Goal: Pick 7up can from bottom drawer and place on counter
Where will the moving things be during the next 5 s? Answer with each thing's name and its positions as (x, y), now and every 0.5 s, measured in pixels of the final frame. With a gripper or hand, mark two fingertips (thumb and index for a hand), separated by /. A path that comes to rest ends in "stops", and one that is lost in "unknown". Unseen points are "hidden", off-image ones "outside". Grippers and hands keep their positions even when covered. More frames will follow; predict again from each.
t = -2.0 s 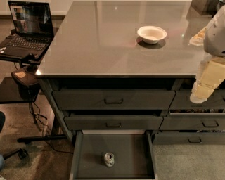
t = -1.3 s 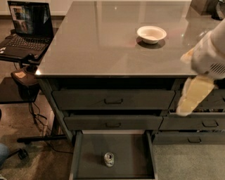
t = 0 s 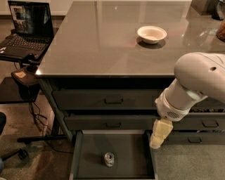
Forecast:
robot gripper: (154, 146)/(156, 102) (142, 163)/(148, 123) (131, 179)/(140, 144) (120, 179)/(132, 160) (115, 179)/(128, 159) (111, 179)/(126, 155) (110, 179)/(123, 147) (112, 179)/(127, 149) (112, 179)/(128, 148) (109, 178)/(127, 146) (107, 176)/(126, 144)

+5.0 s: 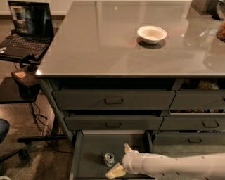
robot gripper: (107, 176)/(126, 144) (106, 173)/(125, 144) (105, 170)/(124, 143) (104, 168)/(123, 143) (104, 168)/(124, 144) (103, 167)/(123, 144) (101, 165)/(122, 144) (101, 166)/(122, 147) (101, 167)/(122, 149) (100, 169)/(121, 150) (101, 167)/(118, 152)

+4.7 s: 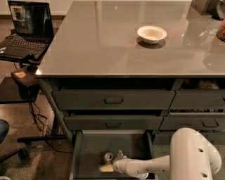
7up can: (109, 160) (110, 159) (110, 159) (111, 157) (117, 152) (115, 155) (111, 168) (107, 177) (108, 171) (115, 146) (120, 143)
robot gripper: (100, 169)/(120, 150) (102, 166)/(117, 152) (105, 162)/(114, 154) (106, 161)/(115, 152) (112, 154)/(123, 146) (109, 159)/(121, 149) (105, 170)/(117, 162) (101, 179)/(114, 171) (101, 178)/(114, 165) (107, 151)/(120, 140) (111, 148)/(123, 139)

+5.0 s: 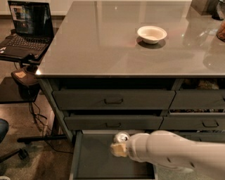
7up can: (120, 143) (123, 145) (132, 132) (143, 112) (151, 92) (149, 74) (148, 59) (145, 47) (140, 39) (138, 34) (142, 37)
black ringed VR controller: hidden hidden hidden hidden hidden (10, 94) hidden (11, 121) (22, 133) (29, 146) (12, 153)
robot gripper: (111, 148)/(123, 139) (115, 149)/(126, 140) (124, 136)/(135, 127) (134, 116)/(146, 108) (142, 95)/(154, 87) (139, 76)/(152, 68) (138, 61)/(152, 54) (136, 49)/(150, 43) (131, 40)/(145, 35) (130, 34)/(145, 31) (134, 37)/(149, 34)
human hand on the right: outside outside outside outside outside (11, 94)/(24, 103) outside (5, 123)/(20, 129) (17, 132)/(28, 141) (30, 141)/(36, 153) outside

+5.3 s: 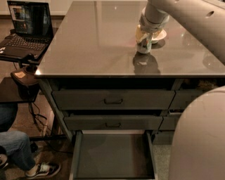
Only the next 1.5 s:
7up can: (144, 39) (144, 40) (143, 42) (142, 44)
black ringed VR controller: (1, 157) (2, 157) (9, 145) (17, 134)
robot gripper: (137, 38)/(153, 36) (136, 38)/(153, 36) (130, 40)/(161, 33) (125, 41)/(168, 29)

